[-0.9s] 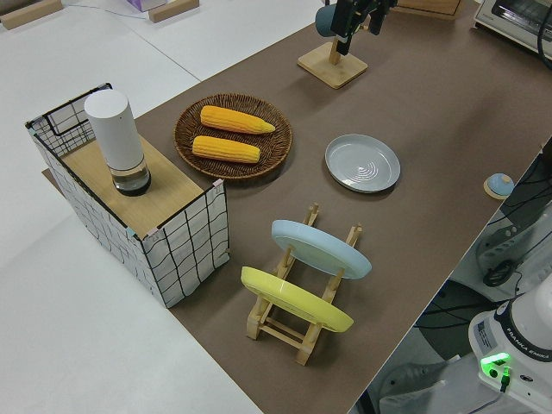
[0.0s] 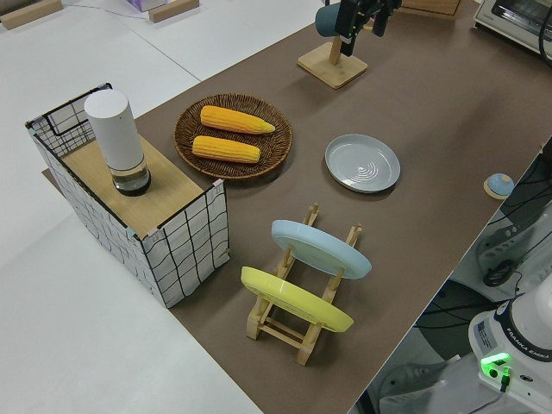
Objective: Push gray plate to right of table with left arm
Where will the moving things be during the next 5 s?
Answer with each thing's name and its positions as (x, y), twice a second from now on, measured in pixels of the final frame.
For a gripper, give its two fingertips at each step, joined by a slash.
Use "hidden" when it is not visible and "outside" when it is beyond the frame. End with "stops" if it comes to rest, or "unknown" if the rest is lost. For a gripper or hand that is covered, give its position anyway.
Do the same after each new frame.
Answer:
gray plate: (362, 163) (362, 163) (362, 163) (362, 163) (362, 163) (362, 163) (362, 163) (364, 164) (366, 165) (371, 163) (391, 148)
black robot gripper: (346, 54)/(378, 35) (346, 82)/(377, 63) (347, 110)/(376, 90) (346, 137)/(374, 116) (344, 162)/(369, 141) (342, 180)/(366, 159) (340, 189)/(364, 169) (342, 192)/(360, 175) (345, 189)/(355, 180) (352, 184)/(355, 181) (373, 168)/(376, 165)

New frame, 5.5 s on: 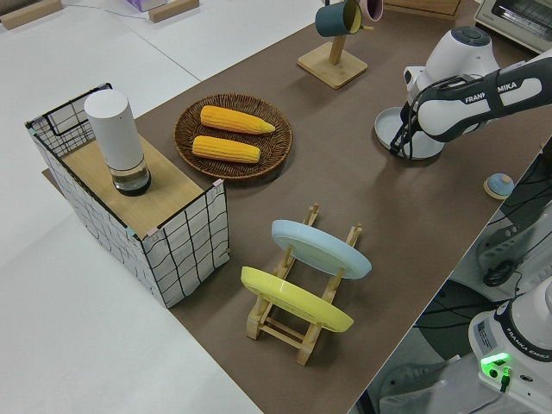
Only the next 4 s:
gray plate: (410, 134) (428, 118) (447, 102) (461, 89) stops
black robot gripper: (392, 154)/(396, 151) (413, 137)/(417, 135) (434, 121)/(438, 118) (450, 108)/(455, 104) (445, 111)/(455, 100) (440, 113)/(455, 97) (435, 103)/(451, 85) (428, 92)/(444, 74) (410, 85)/(427, 67)

